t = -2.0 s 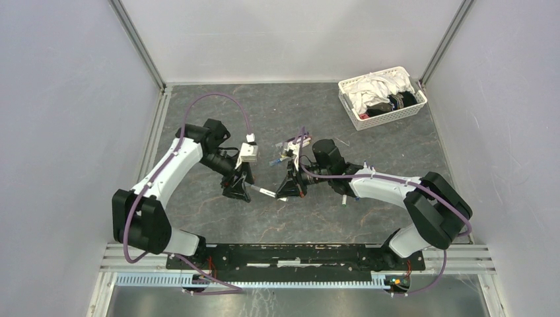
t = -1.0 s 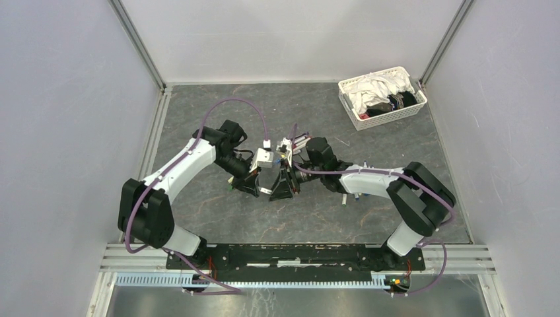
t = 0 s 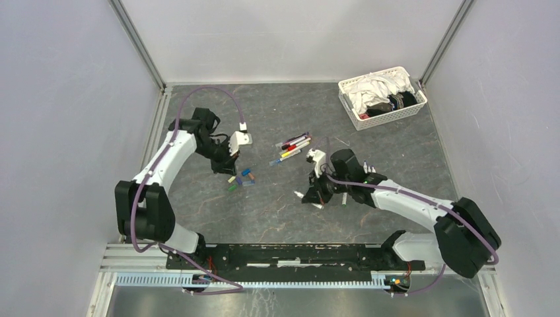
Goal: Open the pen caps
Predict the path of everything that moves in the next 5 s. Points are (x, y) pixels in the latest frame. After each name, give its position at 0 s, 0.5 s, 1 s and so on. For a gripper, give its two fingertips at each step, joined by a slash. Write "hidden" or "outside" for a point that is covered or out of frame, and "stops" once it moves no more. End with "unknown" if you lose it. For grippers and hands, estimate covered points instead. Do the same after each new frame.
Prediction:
white marker: (309, 199) (351, 180) (363, 180) (363, 180) (363, 180) (363, 180) (363, 180) (363, 180) (363, 180) (363, 180) hidden
white marker with blue tip: (286, 157) (286, 157) (286, 157) (286, 157) (286, 157) (286, 157) (286, 158) (287, 161) (286, 167) (281, 176) (276, 185)
translucent blue pen cap: (274, 163) (274, 163) (274, 163) (274, 163) (274, 163) (274, 163) (274, 163) (275, 164) (275, 159) (267, 169) (261, 179)
robot's left gripper: (236, 172)/(236, 173) (236, 164)/(236, 164) (232, 158)/(241, 169) (215, 118)/(233, 133) (215, 119)/(234, 132) (217, 130)/(236, 143) (217, 131)/(235, 145) (217, 134)/(235, 147) (222, 139)/(238, 153) (230, 156)/(240, 174) (251, 172)/(251, 191)
robot's right gripper: (303, 199)/(303, 199) (352, 169)/(352, 169) (364, 175)/(364, 175) (359, 175)/(365, 175) (344, 161)/(357, 159) (296, 153)/(306, 144) (285, 160)/(294, 150) (285, 162)/(292, 152) (289, 175)/(292, 171) (289, 181)/(289, 181) (278, 191)/(278, 191)

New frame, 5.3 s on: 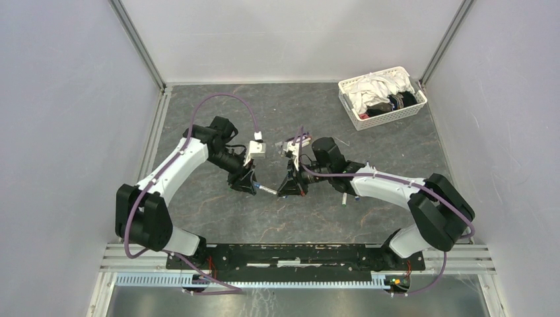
white marker with blue tip: (273, 192) (272, 193) (272, 193) (274, 190) (297, 201) (312, 213) (289, 199) (286, 200) (279, 201) (273, 201) (274, 204)
translucent blue pen cap: (257, 186) (257, 188) (257, 187) (259, 185) (281, 194) (295, 205) (274, 192) (272, 193) (264, 195) (258, 196) (257, 197)
robot's left gripper: (256, 184)/(256, 193) (258, 192)/(257, 194) (257, 188)/(256, 191) (257, 189)/(257, 192) (253, 185)/(252, 188) (243, 177)/(243, 177) (266, 191)/(265, 203) (272, 198)/(272, 201) (266, 199)/(266, 201) (257, 196)/(257, 198) (258, 198)/(258, 200)
robot's right gripper: (277, 193)/(277, 193) (270, 196)/(271, 189) (260, 197)/(260, 196) (257, 192)/(257, 192) (254, 189)/(254, 189) (306, 223)/(307, 222) (280, 201)/(280, 200) (274, 200)/(274, 199) (273, 203)/(277, 189) (267, 210)/(266, 199) (262, 204)/(262, 204)

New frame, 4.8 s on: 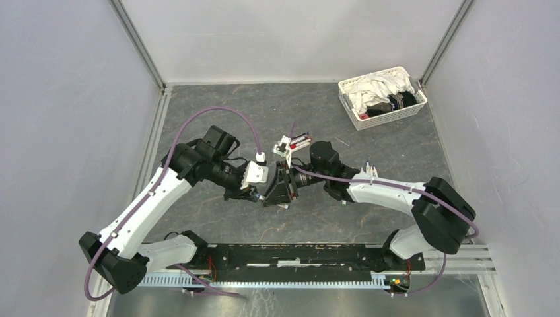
white marker with blue tip: (274, 202) (273, 202) (271, 199) (269, 199) (268, 202) (269, 202) (268, 197) (265, 187) (274, 189) (297, 204) (294, 206)
translucent blue pen cap: (257, 197) (256, 196) (255, 195) hidden hidden hidden hidden hidden hidden (286, 202) (277, 202)
robot's left gripper: (258, 197)/(257, 199) (257, 192)/(255, 203) (255, 195)/(255, 197) (251, 197)/(250, 199) (249, 199)/(249, 201) (251, 199)/(250, 201) (253, 195)/(252, 198) (250, 195)/(250, 198) (215, 161)/(215, 162) (260, 188)/(259, 191) (276, 194)/(274, 205)
robot's right gripper: (262, 205)/(262, 202) (260, 202)/(260, 202) (260, 200)/(260, 200) (257, 199)/(257, 199) (256, 205)/(256, 204) (255, 203)/(255, 203) (251, 201)/(253, 199) (250, 199)/(250, 199) (304, 220)/(305, 219) (302, 216)/(303, 216) (277, 206)/(278, 205)

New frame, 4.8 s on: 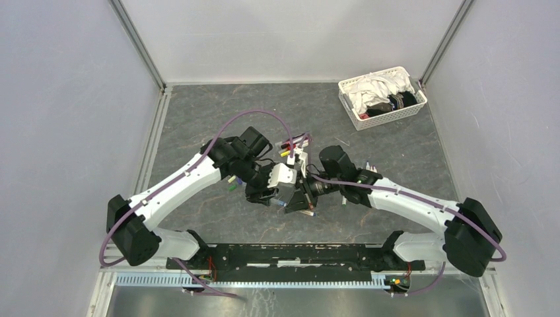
white marker with blue tip: (295, 208) (293, 201) (291, 195) (289, 192) (287, 189) hidden (320, 227) (301, 210) (296, 205) (291, 199) (288, 196)
translucent blue pen cap: (277, 202) hidden hidden hidden hidden hidden (305, 222) (285, 204) (281, 199) (276, 195) hidden
robot's left gripper: (272, 191)/(270, 204) (271, 201)/(271, 202) (273, 194)/(273, 195) (274, 188)/(271, 197) (271, 189)/(271, 191) (254, 172)/(254, 174) (245, 180)/(245, 180) (272, 186)/(269, 204) (277, 192)/(276, 206) (273, 198)/(272, 200) (267, 188)/(264, 198)
robot's right gripper: (285, 209)/(285, 209) (274, 203)/(275, 201) (275, 201)/(276, 200) (275, 202)/(276, 201) (273, 197)/(273, 197) (263, 184)/(263, 184) (312, 232)/(313, 232) (292, 214)/(292, 213) (287, 207)/(287, 206) (280, 208)/(282, 202) (277, 205)/(278, 205)

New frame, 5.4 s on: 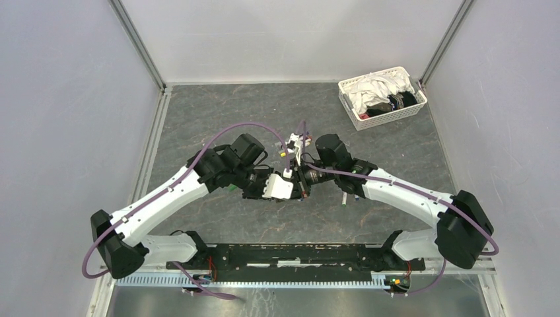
white marker with blue tip: (287, 194) (285, 194) (284, 194) (283, 194) hidden hidden (325, 226) (330, 203) (346, 181) (352, 181) (351, 182)
robot's left gripper: (273, 190)/(270, 198) (272, 193)/(271, 196) (271, 190)/(269, 199) (267, 191)/(266, 193) (263, 191)/(262, 192) (258, 183)/(257, 185) (223, 166)/(223, 167) (252, 175)/(252, 177) (254, 164)/(255, 166) (250, 159)/(259, 176) (243, 131)/(259, 146)
robot's right gripper: (277, 198)/(277, 198) (278, 201)/(278, 201) (274, 199)/(275, 198) (269, 199)/(270, 198) (262, 198)/(263, 198) (257, 190)/(257, 190) (318, 239)/(319, 238) (313, 207)/(314, 207) (345, 169)/(346, 169) (346, 170)/(347, 170) (347, 176)/(351, 176)

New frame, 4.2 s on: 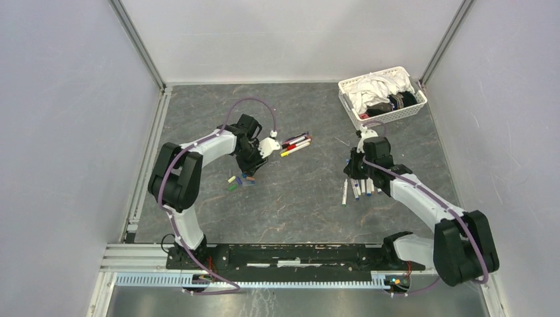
marker with yellow cap: (295, 149) (295, 149) (295, 149) (295, 149) (295, 149) (297, 152) (301, 156) (304, 161) (305, 165) (306, 169) (306, 173)
robot's left gripper: (250, 168)/(253, 175) (252, 142)/(264, 158) (241, 137)/(257, 150) (223, 127)/(242, 140) (219, 136)/(238, 148) stops
robot's right gripper: (347, 170)/(348, 170) (347, 172)/(348, 172) (345, 176)/(350, 176) (324, 151)/(336, 148) (288, 147)/(296, 139) (289, 152)/(295, 146) (290, 156)/(298, 149) (294, 162)/(302, 154) (296, 157)/(304, 149) (303, 171)/(311, 162) (304, 178)/(310, 171)

